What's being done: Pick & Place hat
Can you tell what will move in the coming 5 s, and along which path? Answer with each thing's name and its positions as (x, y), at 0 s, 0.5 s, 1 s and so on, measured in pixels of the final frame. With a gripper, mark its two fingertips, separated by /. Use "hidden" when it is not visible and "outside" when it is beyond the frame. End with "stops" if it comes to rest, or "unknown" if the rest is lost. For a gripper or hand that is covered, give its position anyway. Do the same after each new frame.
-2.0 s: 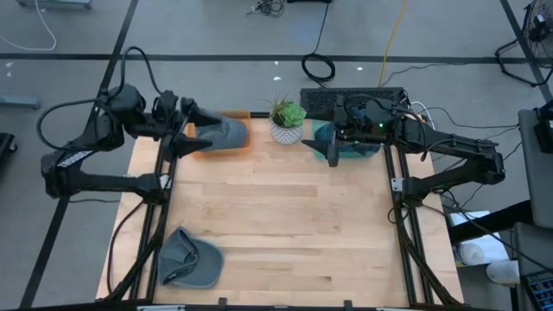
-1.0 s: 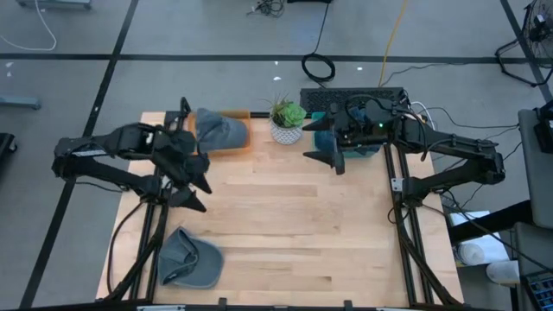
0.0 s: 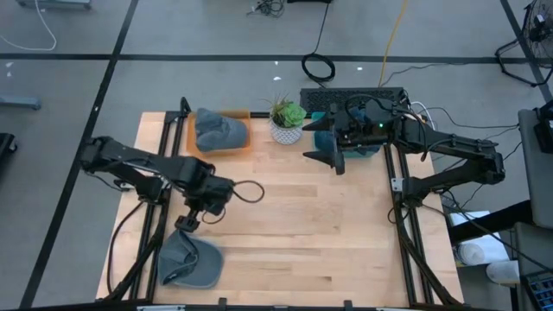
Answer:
grey baseball cap: (190, 260) (190, 260) (190, 260) (190, 260) (191, 259) (192, 259) (195, 253) (206, 227) (218, 196) (231, 145) (225, 107)
robot's left gripper: (202, 209)/(192, 229) (200, 222)/(192, 241) (197, 237)/(190, 255) (203, 242)/(198, 260) (203, 243)/(200, 258) (205, 245)/(204, 248) (208, 246)/(208, 246) (214, 229)/(214, 229) (227, 191)/(227, 191) (241, 139)/(241, 139) (232, 99)/(232, 100)
robot's right gripper: (303, 153)/(302, 130) (303, 153)/(302, 130) (303, 154)/(302, 131) (303, 154)/(302, 130) (303, 152)/(303, 129) (303, 152)/(303, 129) (303, 152)/(303, 130) (302, 150)/(303, 129) (308, 129)/(308, 112) (317, 105)/(320, 91) (320, 93)/(323, 81)

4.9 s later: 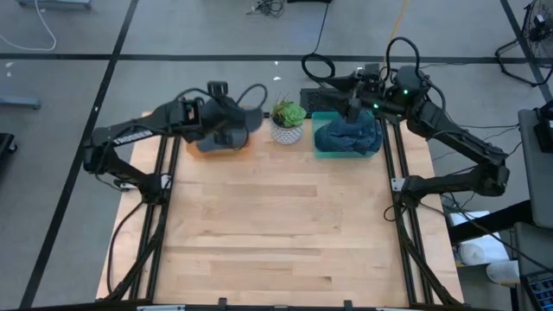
grey baseball cap: (226, 114) (221, 81) (220, 56) (238, 48) (252, 56) (262, 57) (265, 45) (276, 34) (282, 61) (297, 80) (308, 87)
robot's left gripper: (234, 106)/(234, 107) (229, 72)/(229, 72) (230, 47)/(230, 47) (245, 50)/(245, 50) (268, 64)/(268, 64) (268, 68)/(268, 68) (269, 72)/(269, 75) (253, 60)/(267, 80) (209, 43)/(235, 61) (215, 61)/(223, 77) (207, 77)/(207, 91)
robot's right gripper: (320, 95)/(325, 82) (305, 93)/(310, 88) (298, 83)/(297, 87) (296, 65)/(286, 82) (293, 61)/(282, 79) (293, 63)/(288, 70) (290, 67)/(290, 68) (305, 50)/(305, 50) (309, 75)/(309, 75) (332, 92)/(332, 92) (342, 104)/(342, 104)

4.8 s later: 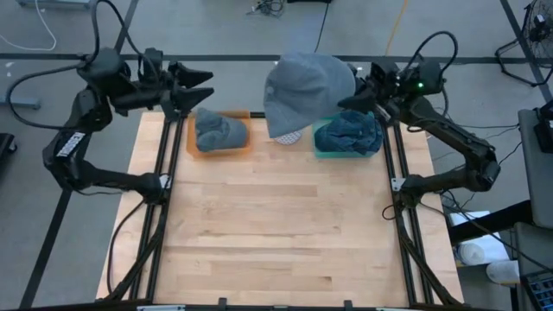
grey baseball cap: (307, 92) (311, 78) (300, 84) (291, 93) (290, 94) (288, 96) (282, 96) (238, 93) (233, 77) (218, 83) (217, 96)
robot's left gripper: (213, 75)/(213, 89) (201, 77)/(201, 91) (218, 70)/(217, 82) (239, 75)/(234, 87) (257, 85)/(252, 97) (261, 93)/(258, 99) (259, 96)/(259, 96) (226, 67)/(226, 68) (213, 52)/(213, 53) (210, 60)/(210, 61) (213, 78)/(213, 79)
robot's right gripper: (339, 102)/(339, 102) (345, 93)/(345, 93) (325, 104)/(325, 104) (321, 109)/(321, 109) (320, 110)/(320, 110) (317, 111)/(317, 111) (317, 111)/(316, 111) (321, 114)/(317, 108) (323, 100)/(321, 94) (318, 92)/(317, 86) (300, 93)/(301, 87)

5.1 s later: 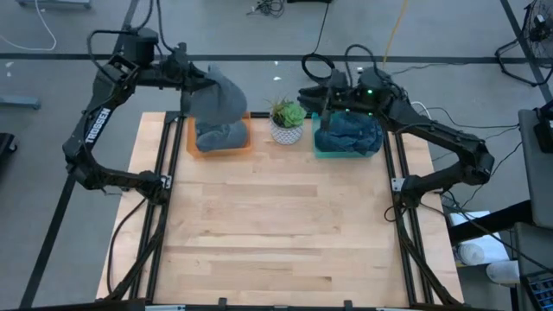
grey baseball cap: (217, 98) (224, 105) (220, 111) (221, 123) (221, 128) stops
robot's left gripper: (215, 80)/(215, 81) (218, 89)/(219, 89) (220, 94)/(220, 95) (222, 103)/(223, 104) (223, 115)/(224, 115) (203, 120)/(204, 120) (200, 109)/(212, 112) (220, 108)/(231, 123) (221, 123)/(227, 136) (215, 129)/(225, 141) (217, 115)/(229, 127)
robot's right gripper: (298, 95)/(299, 90) (297, 98)/(299, 92) (297, 98)/(299, 92) (296, 100)/(298, 94) (297, 100)/(298, 94) (297, 100)/(298, 94) (295, 102)/(297, 95) (295, 103)/(297, 97) (295, 103)/(296, 97) (293, 109)/(294, 102) (293, 111)/(294, 104)

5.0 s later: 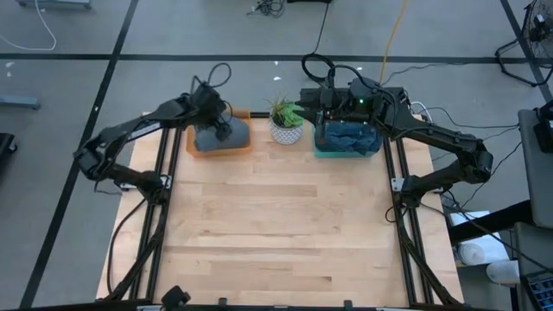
robot's left gripper: (217, 115)/(229, 127) (222, 107)/(231, 121) (205, 104)/(209, 112) (198, 108)/(198, 109) (193, 113)/(194, 115) (157, 115)/(157, 116) (168, 131)/(169, 133) (187, 133)/(189, 136) (196, 136)/(197, 138) (205, 139)/(206, 141) (208, 143)/(209, 145)
robot's right gripper: (293, 111)/(294, 104) (292, 113)/(294, 104) (292, 110)/(293, 104) (292, 107)/(293, 106) (297, 102)/(298, 101) (323, 105)/(323, 104) (341, 128)/(341, 127) (345, 138)/(345, 137) (348, 143)/(348, 142) (347, 152)/(347, 151) (350, 149)/(350, 148)

